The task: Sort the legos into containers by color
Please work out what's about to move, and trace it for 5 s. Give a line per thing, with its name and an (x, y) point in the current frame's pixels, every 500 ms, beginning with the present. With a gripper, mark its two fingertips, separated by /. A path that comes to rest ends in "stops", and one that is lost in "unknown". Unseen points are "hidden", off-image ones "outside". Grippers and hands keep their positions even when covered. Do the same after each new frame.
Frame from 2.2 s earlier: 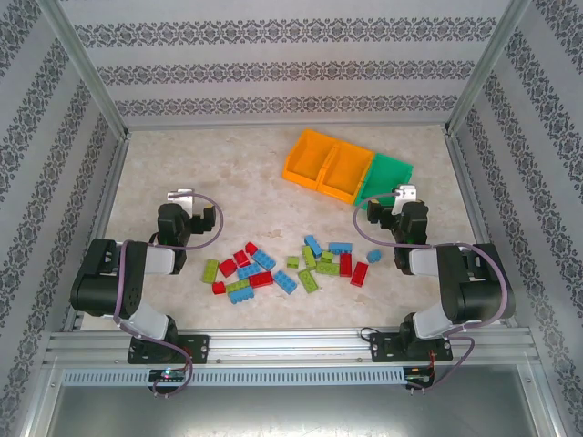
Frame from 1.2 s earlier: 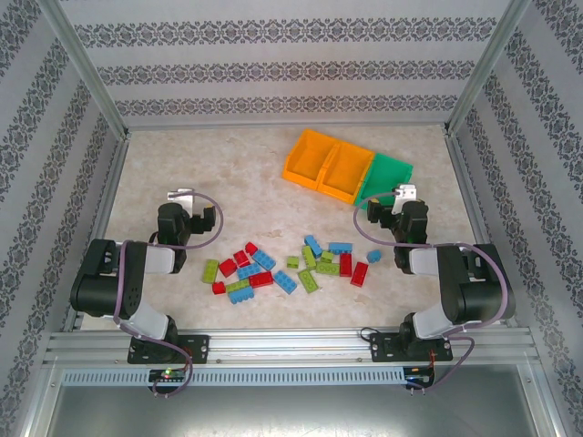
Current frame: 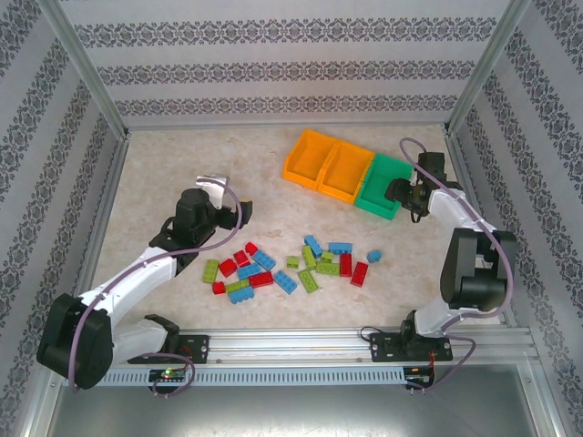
orange bin: (310, 158) (300, 165) (283, 180) (267, 197) stops
orange bin: (346, 171) (338, 175) (322, 184) (308, 195) stops
green bin: (383, 186) (376, 186) (362, 188) (349, 192) stops
robot's left gripper: (216, 192)/(247, 201) (210, 198)/(242, 206) (208, 198)/(240, 205) (206, 202)/(238, 209) (206, 203)/(238, 210) (213, 209)/(243, 216) (218, 212)/(248, 219) (235, 218)/(261, 227) stops
robot's right gripper: (392, 194)/(411, 204) (389, 197)/(399, 201) (376, 197)/(380, 198) (366, 199)/(370, 199) (362, 198)/(384, 197) (360, 245)/(384, 248) (357, 250)/(379, 253) (361, 249)/(384, 252) (363, 249)/(379, 250) (361, 251)/(380, 253) (362, 253)/(375, 254)

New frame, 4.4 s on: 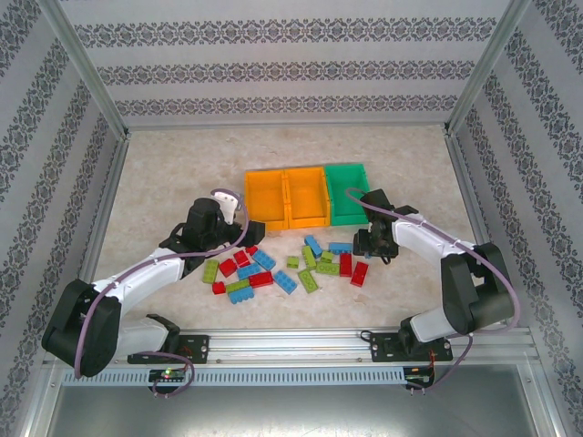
small blue brick: (372, 254) (372, 253) (373, 252) hidden (350, 203) stops
robot's left gripper: (236, 216)/(263, 225) (237, 216)/(263, 225) (236, 216)/(263, 225) (224, 214)/(253, 220) (209, 233)/(240, 234) (233, 247)/(256, 253) (238, 247)/(257, 253) (239, 246)/(257, 252) (245, 245)/(257, 249) (247, 241)/(255, 244) (246, 234)/(255, 237)
robot's right gripper: (361, 251)/(380, 252) (361, 254)/(376, 255) (362, 250)/(372, 251) (344, 194)/(354, 195) (336, 194)/(357, 194) (346, 195)/(370, 197) (355, 202)/(379, 206) (356, 202)/(380, 207) stops

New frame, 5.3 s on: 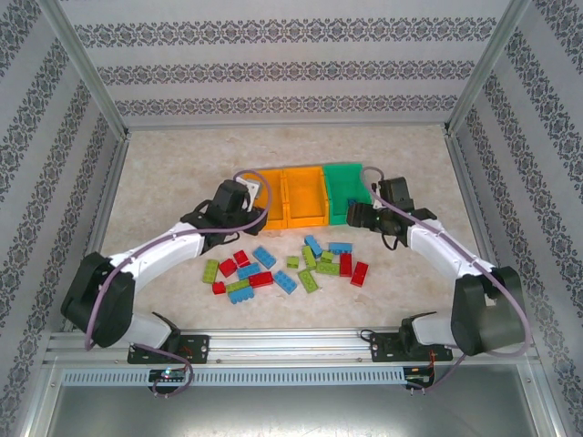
long blue brick: (340, 248) hidden hidden hidden hidden (323, 242) (323, 243) (323, 244) (330, 246) (346, 223) (353, 194)
robot's left gripper: (254, 212)/(263, 215) (253, 204)/(267, 208) (248, 204)/(270, 208) (247, 204)/(271, 209) (246, 206)/(270, 212) (247, 207)/(271, 212) (247, 208)/(271, 213) (245, 210)/(270, 216) (240, 209)/(270, 215) (236, 207)/(267, 213) (221, 216)/(253, 220)
robot's right gripper: (352, 216)/(375, 220) (341, 238)/(363, 239) (329, 251)/(354, 253) (326, 246)/(351, 248) (331, 247)/(350, 249) (334, 245)/(354, 247) (323, 243)/(348, 246) (317, 236)/(336, 241) (323, 242)/(331, 243) (343, 218)/(349, 220) (350, 187)/(358, 188)

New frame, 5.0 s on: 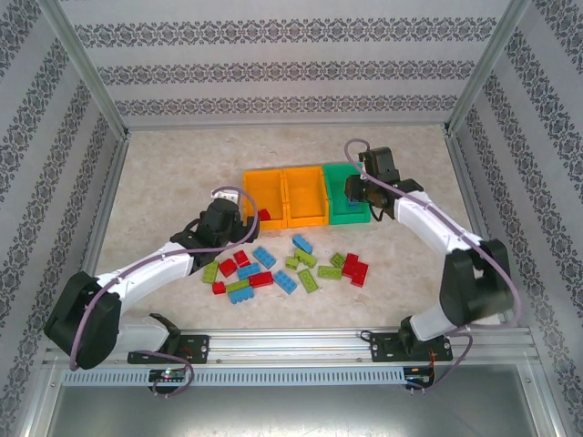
long blue brick: (353, 194) (343, 204) stops
robot's left gripper: (220, 216)/(252, 220) (210, 241)/(239, 241) (219, 260)/(241, 264) (217, 266)/(236, 270) (213, 268)/(233, 272) (217, 266)/(235, 270) (221, 265)/(232, 268) (222, 253)/(232, 255) (249, 212)/(258, 215) (254, 198)/(270, 203) (245, 200)/(275, 206)
robot's right gripper: (350, 187)/(358, 188) (341, 188)/(355, 189) (336, 188)/(356, 189) (335, 190)/(356, 190) (335, 191)/(355, 192) (336, 191)/(357, 192) (337, 191)/(358, 192) (337, 192)/(358, 193) (338, 195)/(360, 197) (343, 209)/(366, 211) (344, 239)/(367, 242)

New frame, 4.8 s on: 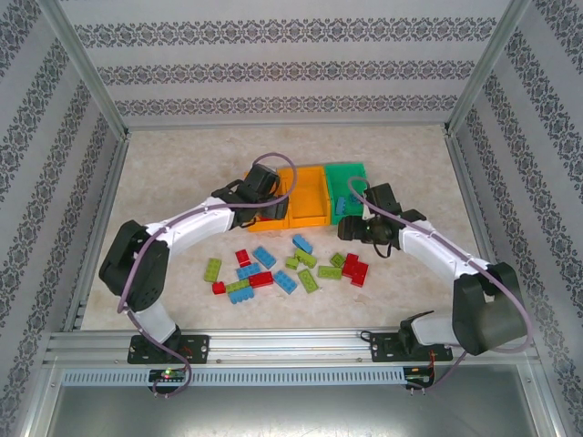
long green brick: (212, 269) hidden hidden hidden hidden hidden hidden hidden (311, 208) stops
long green brick: (305, 258) (305, 258) (305, 258) (305, 258) (305, 258) (305, 258) (305, 258) (305, 258) (305, 258) (307, 245) (309, 233)
robot's left gripper: (252, 198)/(280, 204) (218, 216)/(251, 219) (195, 263)/(226, 263) (199, 271)/(222, 270) (212, 268)/(221, 267) (245, 209)/(255, 209) (295, 186)/(304, 186) (290, 190)/(308, 190) (251, 200)/(282, 201) (233, 207)/(265, 207) (229, 207)/(262, 206)
robot's right gripper: (343, 231)/(366, 234) (345, 239)/(368, 242) (350, 235)/(372, 240) (351, 232)/(374, 237) (353, 233)/(377, 239) (352, 237)/(375, 242) (341, 242)/(364, 242) (327, 253)/(349, 247) (303, 265)/(322, 255) (302, 266)/(315, 257) (306, 259)/(312, 255)

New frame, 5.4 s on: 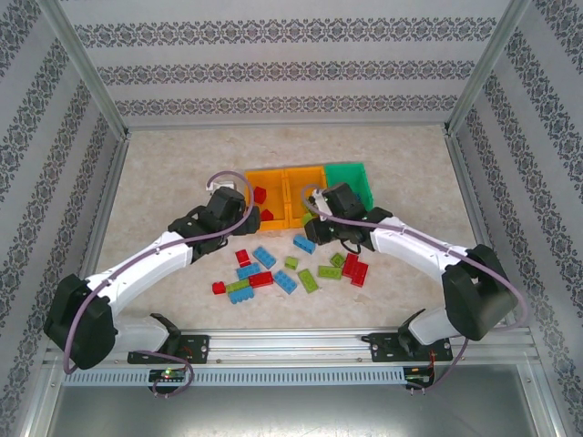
long green brick: (311, 223) (307, 198) (300, 192) stops
small red brick: (219, 288) (219, 288) (219, 288) hidden hidden hidden hidden hidden (269, 210) stops
long red brick: (359, 274) (359, 274) (359, 274) (359, 274) (359, 274) (359, 274) (359, 274) (359, 274) (361, 273) (372, 271) (371, 271)
robot's left gripper: (218, 215)/(252, 214) (203, 244)/(236, 238) (204, 274)/(231, 268) (208, 286)/(231, 281) (214, 284)/(225, 282) (216, 265)/(226, 263) (248, 209)/(258, 209) (260, 200)/(270, 200) (261, 197)/(276, 198) stops
robot's right gripper: (309, 231)/(315, 229) (303, 202)/(309, 201) (299, 199)/(314, 198) (299, 189)/(316, 189) (305, 193)/(324, 193) (326, 199)/(345, 200) (343, 235)/(362, 237) (358, 264)/(374, 268) (364, 269)/(378, 274) (372, 266)/(386, 272) (365, 269)/(381, 275)

